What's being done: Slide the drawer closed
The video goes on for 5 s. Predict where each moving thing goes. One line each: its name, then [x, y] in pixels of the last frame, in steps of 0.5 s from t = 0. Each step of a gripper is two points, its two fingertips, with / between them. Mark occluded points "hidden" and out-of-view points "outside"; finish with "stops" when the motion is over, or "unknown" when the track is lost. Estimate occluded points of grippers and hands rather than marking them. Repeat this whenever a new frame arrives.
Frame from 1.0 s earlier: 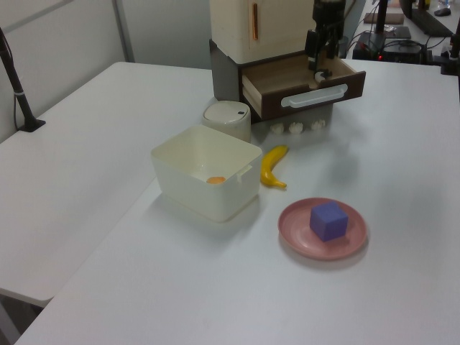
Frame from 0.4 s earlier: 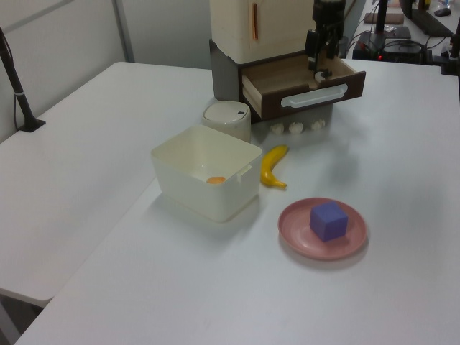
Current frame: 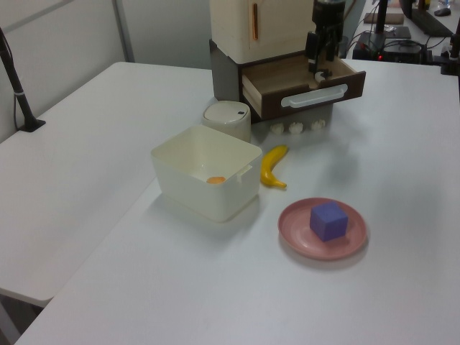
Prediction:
brown drawer with white handle: [300, 84] [300, 84] [300, 84] [300, 84] [300, 84] [300, 83] [293, 75] [286, 68] [282, 65] [279, 63] [279, 62]
gripper: [329, 60]/[313, 71] [334, 67]/[319, 77] [333, 87]/[321, 91] [321, 111]/[321, 112] [309, 118]/[309, 119] [301, 114]/[301, 114] [298, 102]/[298, 102] [293, 93]/[293, 93] [292, 90]/[292, 90] [291, 82]/[290, 82] [301, 83]/[297, 85]

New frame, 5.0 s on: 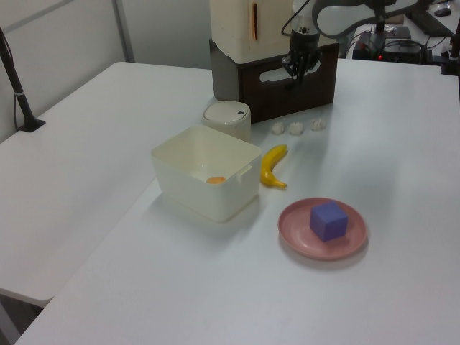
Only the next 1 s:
gripper: [301, 83]/[297, 84] [321, 86]/[308, 98] [322, 78]/[311, 94]

